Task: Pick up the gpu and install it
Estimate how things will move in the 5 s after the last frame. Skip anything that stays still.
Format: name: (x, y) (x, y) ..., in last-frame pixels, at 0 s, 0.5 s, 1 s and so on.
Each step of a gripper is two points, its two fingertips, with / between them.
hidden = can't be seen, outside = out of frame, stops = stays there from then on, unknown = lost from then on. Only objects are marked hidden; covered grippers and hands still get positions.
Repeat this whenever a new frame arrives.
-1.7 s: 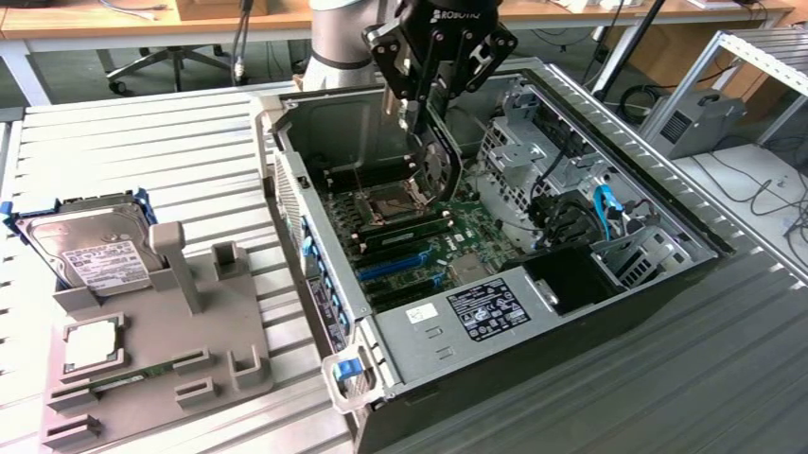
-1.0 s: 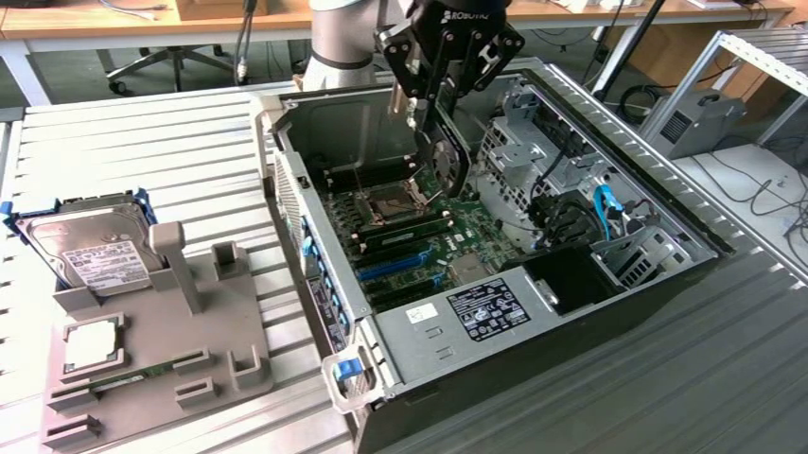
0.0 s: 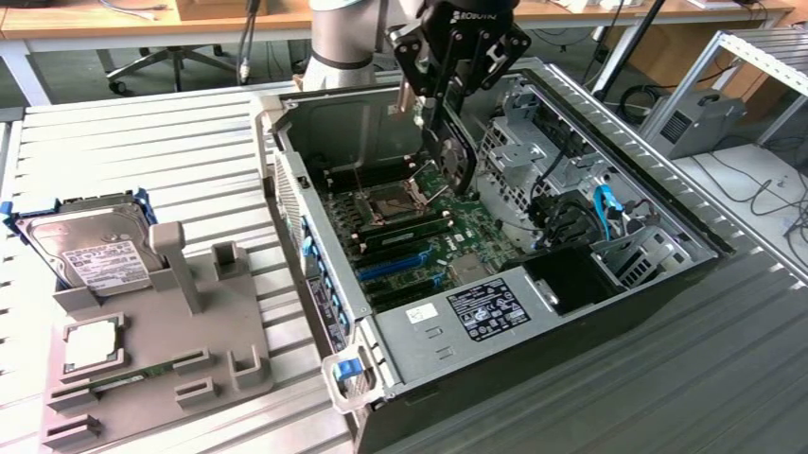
graphics card with black fan: (442, 136) (446, 135) (450, 133) (454, 132) (458, 130) (462, 127) (466, 125) stops
gripper: (448, 121)/(434, 123) (453, 119)/(439, 121) (456, 118)/(443, 120) (460, 117)/(446, 118) (465, 115)/(451, 116) (469, 113)/(456, 114) (474, 111)/(461, 113) (478, 109)/(466, 110) (481, 107)/(469, 109) (480, 112)/(467, 114) (479, 115)/(466, 117)

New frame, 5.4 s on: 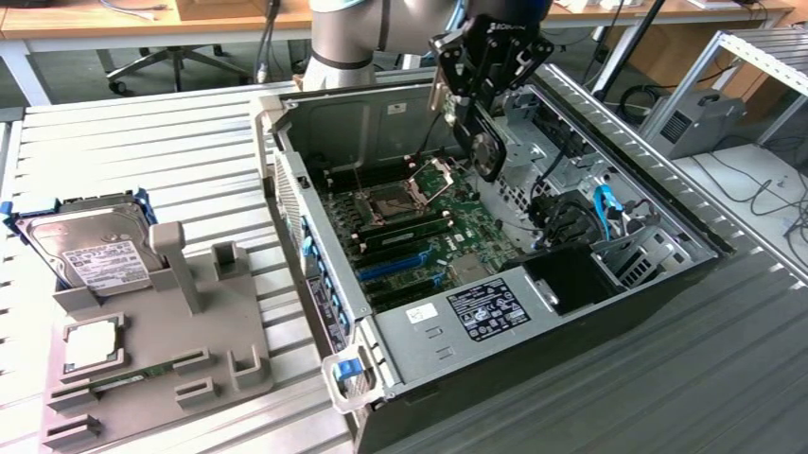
graphics card with black fan: (470, 129) (469, 131) (468, 133) (468, 135) (467, 137) (467, 139) (467, 141) (466, 142) stops
gripper: (478, 117)/(466, 119) (477, 120)/(465, 122) (477, 122)/(464, 124) (476, 124)/(464, 126) (476, 126)/(463, 128) (475, 128)/(463, 130) (475, 130)/(463, 132) stops

